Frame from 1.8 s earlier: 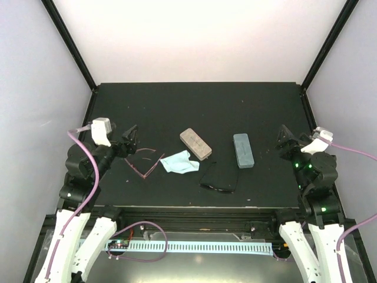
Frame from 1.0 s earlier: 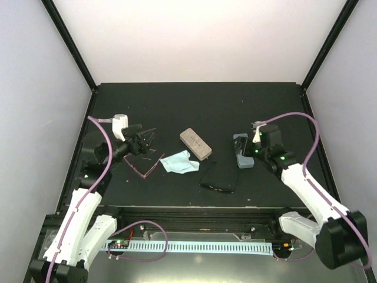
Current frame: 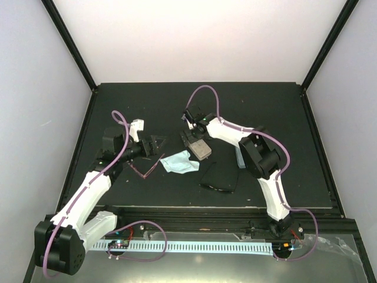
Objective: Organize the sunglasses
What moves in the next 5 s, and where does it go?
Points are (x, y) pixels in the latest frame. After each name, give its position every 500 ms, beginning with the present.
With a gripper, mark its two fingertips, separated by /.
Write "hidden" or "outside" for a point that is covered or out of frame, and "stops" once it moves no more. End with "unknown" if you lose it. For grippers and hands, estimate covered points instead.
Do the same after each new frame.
tan glasses case with green lining: (196, 144) (204, 142) (203, 141) (202, 137) (200, 131) (200, 131) (200, 132) (198, 133) (188, 127) (176, 122) (172, 121)
robot's left gripper: (154, 140)/(167, 139) (153, 140)/(166, 139) (153, 143)/(166, 142) (153, 144)/(166, 143) (152, 144)/(166, 143) (152, 144)/(166, 143) (153, 145)/(167, 143) (154, 146)/(168, 144) (157, 140)/(169, 137) (170, 134)/(175, 129) (174, 127)/(175, 124)
robot's right gripper: (185, 140)/(202, 131) (208, 128)/(226, 125) (219, 149)/(225, 148) (192, 146)/(197, 145) (183, 133)/(195, 130) (199, 130)/(214, 121) (201, 141)/(210, 131) (202, 141)/(210, 132) (187, 131)/(196, 129) (178, 132)/(181, 135) (177, 128)/(178, 132)

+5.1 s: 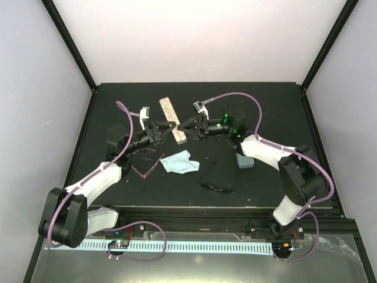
tan glasses case with green lining: (173, 121) (176, 120) (180, 123) (184, 116) (189, 112) (197, 126) (195, 129) (194, 130) (194, 128) (195, 127) (198, 127)
robot's left gripper: (175, 128)/(175, 124) (177, 127)/(178, 124) (178, 129)/(180, 127) (167, 126)/(171, 124) (155, 134)/(167, 130) (152, 139)/(167, 136) (154, 142)/(169, 138) (154, 143)/(169, 139) (151, 151)/(166, 148) (153, 155)/(165, 152) (156, 161)/(168, 158)
robot's right gripper: (178, 128)/(178, 133) (177, 132)/(179, 134) (181, 132)/(182, 136) (190, 124)/(191, 128) (190, 120)/(196, 123) (196, 130)/(204, 134) (196, 127)/(205, 132) (197, 127)/(209, 129) (178, 148)/(184, 146) (180, 146)/(184, 145) (193, 146)/(204, 145)

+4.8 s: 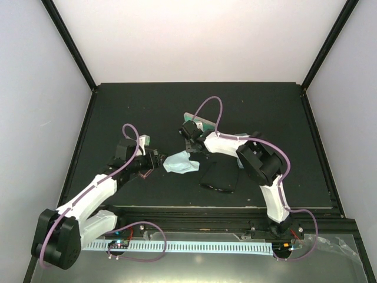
pink sunglasses: (143, 163) (143, 163) (143, 163) (138, 161) (130, 159) stops
black sunglasses: (219, 179) (219, 179) (219, 179) (219, 179) (219, 179) (219, 179) (220, 179) (230, 178) (235, 178) stops
light blue cleaning cloth: (176, 161) (176, 161) (176, 161) (169, 162) (159, 163) (152, 161) stops
robot's left gripper: (155, 158)/(167, 155) (159, 166)/(168, 164) (164, 163)/(166, 162) (155, 160)/(156, 160) (140, 156)/(141, 156) (135, 156)/(142, 155) (156, 157)/(163, 156) (167, 167)/(174, 166) (167, 168)/(174, 166) (170, 165)/(176, 163) (174, 163)/(178, 162)
robot's right gripper: (191, 144)/(201, 144) (197, 151)/(207, 149) (196, 157)/(206, 155) (193, 159)/(202, 157) (185, 165)/(194, 162) (190, 168)/(199, 164) (184, 190)/(193, 186) (204, 177)/(214, 175) (181, 164)/(190, 159) (187, 164)/(189, 162) (192, 159)/(192, 159)

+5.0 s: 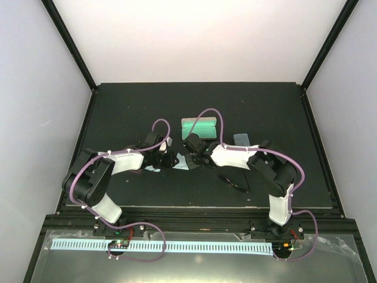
robot's left gripper: (174, 163)/(178, 162) (177, 162)/(182, 161) (178, 163)/(178, 163) (176, 167)/(177, 167) (175, 160)/(175, 160) (168, 160)/(173, 159) (168, 154)/(175, 153) (175, 154)/(176, 154) (174, 150)/(175, 150) (170, 149)/(170, 149) (171, 158)/(172, 158)
robot's right gripper: (193, 160)/(193, 160) (193, 160)/(193, 160) (193, 155)/(193, 155) (195, 159)/(195, 159) (190, 149)/(193, 149) (194, 156)/(202, 154) (194, 153)/(201, 152) (192, 155)/(194, 154) (195, 152)/(195, 152) (199, 156)/(199, 156) (200, 159)/(200, 159)

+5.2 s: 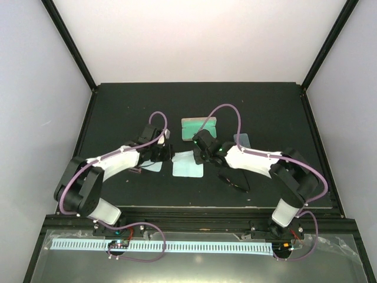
light blue cleaning cloth: (188, 164) (188, 159) (188, 159) (191, 165) (194, 170) stops
robot's left gripper: (173, 154)/(173, 154) (168, 147)/(175, 147) (180, 163)/(183, 163) (179, 173)/(182, 173) (171, 176)/(177, 177) (153, 155)/(159, 154) (158, 159)/(166, 157) (155, 151)/(162, 149) (154, 151)/(162, 148) (168, 153)/(175, 151) (181, 151)/(189, 151)
robot's right gripper: (200, 152)/(200, 152) (201, 153)/(208, 152) (196, 164)/(200, 163) (197, 176)/(201, 175) (199, 175)/(204, 174) (182, 180)/(187, 178) (179, 187)/(183, 185) (176, 173)/(182, 170) (174, 184)/(179, 181) (186, 164)/(192, 162) (208, 160)/(214, 159)

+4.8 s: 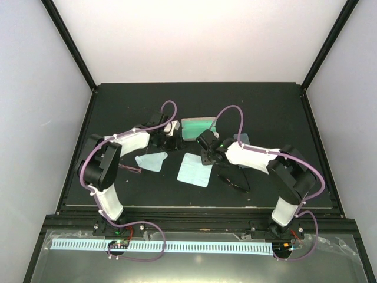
robot's left gripper: (179, 148)/(186, 147) (184, 154)/(191, 154) (186, 153)/(191, 154) (188, 154)/(188, 154) (185, 154)/(186, 154) (185, 158)/(185, 158) (183, 163)/(183, 163) (182, 165)/(182, 165) (182, 165)/(182, 165) (182, 169)/(183, 169) (179, 175)/(183, 175)
robot's right gripper: (207, 158)/(213, 157) (208, 162)/(214, 161) (210, 161)/(216, 160) (209, 160)/(210, 159) (205, 156)/(205, 156) (206, 162)/(206, 162) (206, 164)/(206, 164) (207, 164)/(207, 164) (206, 168)/(206, 168) (206, 170)/(206, 170) (205, 176)/(209, 174)

